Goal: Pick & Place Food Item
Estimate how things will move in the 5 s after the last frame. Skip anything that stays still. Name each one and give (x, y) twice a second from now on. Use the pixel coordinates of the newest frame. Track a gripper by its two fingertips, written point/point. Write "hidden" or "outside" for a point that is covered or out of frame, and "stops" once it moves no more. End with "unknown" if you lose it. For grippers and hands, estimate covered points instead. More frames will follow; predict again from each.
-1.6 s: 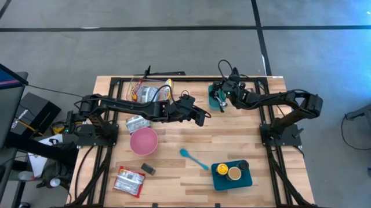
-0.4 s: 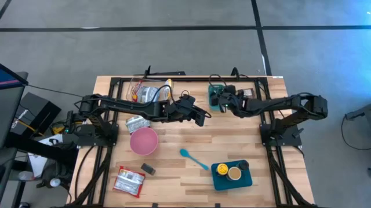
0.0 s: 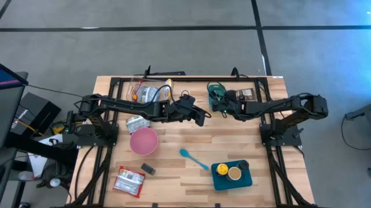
robot's left gripper: (202, 110)/(206, 112) (202, 110)/(206, 112) (202, 110)/(206, 112) (202, 110)/(206, 112) (202, 110)/(206, 112) (202, 110)/(206, 112) (205, 120)/(208, 123) (206, 144)/(205, 150) (201, 146)/(200, 152) (204, 146)/(203, 152) (205, 154)/(204, 158)
robot's right gripper: (221, 96)/(222, 96) (221, 101)/(222, 101) (219, 106)/(220, 105) (219, 106)/(221, 106) (223, 105)/(224, 105) (222, 104)/(225, 103) (225, 102)/(228, 101) stops

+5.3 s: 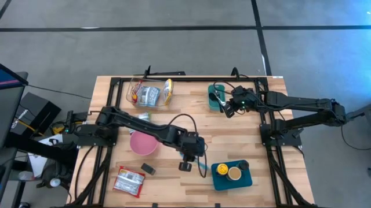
blue plastic spoon: (193, 158) (193, 158) (193, 158) (193, 158) (193, 158) (193, 158) (193, 158) (193, 158) (194, 157) (197, 155) (201, 147)
robot's left gripper: (197, 156)/(196, 159) (192, 157)/(192, 160) (195, 155)/(192, 160) (196, 155)/(193, 161) (195, 156)/(192, 162) (193, 157)/(191, 162) (192, 158)/(190, 161) (192, 159)/(191, 160) (192, 159)/(192, 160) (195, 157)/(194, 157) (198, 148)/(198, 149)

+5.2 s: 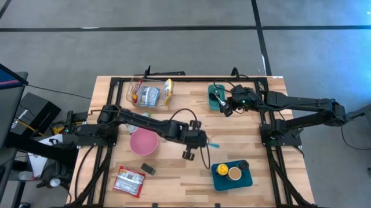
blue plastic spoon: (203, 142) (209, 129) (214, 118) (218, 112) (218, 112) (218, 112) (217, 112) (217, 112) (218, 111) (219, 110) (227, 103)
robot's left gripper: (200, 141)/(200, 142) (207, 129)/(207, 130) (212, 118)/(212, 119) (216, 112)/(216, 113) (216, 112)/(217, 113) (216, 112)/(217, 113) (215, 112)/(216, 113) (214, 113)/(215, 114) (214, 113)/(215, 114) (214, 113)/(216, 118) (210, 109)/(213, 115)
robot's right gripper: (224, 101)/(227, 99) (222, 102)/(225, 100) (224, 96)/(226, 95) (228, 94)/(230, 94) (227, 100)/(228, 99) (227, 104)/(229, 103) (224, 105)/(226, 104) (223, 106)/(225, 105) (224, 105)/(224, 105) (225, 105)/(225, 105) (234, 99)/(234, 99)

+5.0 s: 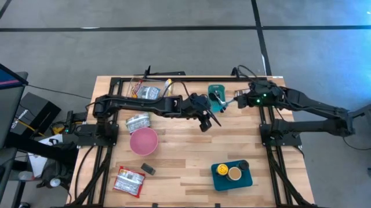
blue plastic spoon: (227, 103) (234, 90) (226, 88) (222, 92) (221, 95) (220, 97) (219, 98) (219, 99) (219, 101) stops
robot's left gripper: (210, 109)/(213, 115) (210, 111)/(213, 116) (211, 114)/(213, 119) stops
robot's right gripper: (234, 99)/(234, 99) (242, 87)/(242, 87) (236, 85)/(236, 85) (231, 87)/(231, 87) (228, 90)/(228, 90) (226, 92)/(226, 92) (227, 91)/(227, 91) (226, 92)/(227, 92) (224, 94)/(225, 94) stops

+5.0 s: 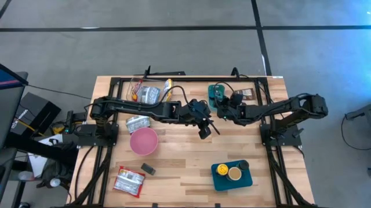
robot's left gripper: (211, 117)/(213, 121) (211, 117)/(213, 121) (211, 117)/(213, 121) (211, 119)/(213, 123) (201, 123)/(203, 127) (180, 116)/(183, 119) (159, 114)/(162, 117) (148, 117)/(152, 119) (147, 117)/(151, 119) stops

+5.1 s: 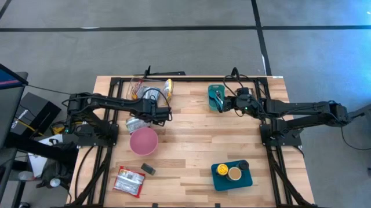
silver snack packet: (138, 122) (138, 122) (138, 122) (137, 122) (137, 122) (137, 123) (138, 124) (140, 123) (146, 120) (154, 115) (155, 110)
robot's left gripper: (146, 116)/(154, 118) (144, 117)/(151, 120) (144, 118)/(151, 120) (142, 118)/(148, 121) (144, 119)/(147, 120) (145, 119)/(146, 119) (147, 120)/(147, 120) (148, 121)/(148, 121) (152, 115)/(152, 115) (158, 110)/(158, 110) (164, 104)/(164, 104)

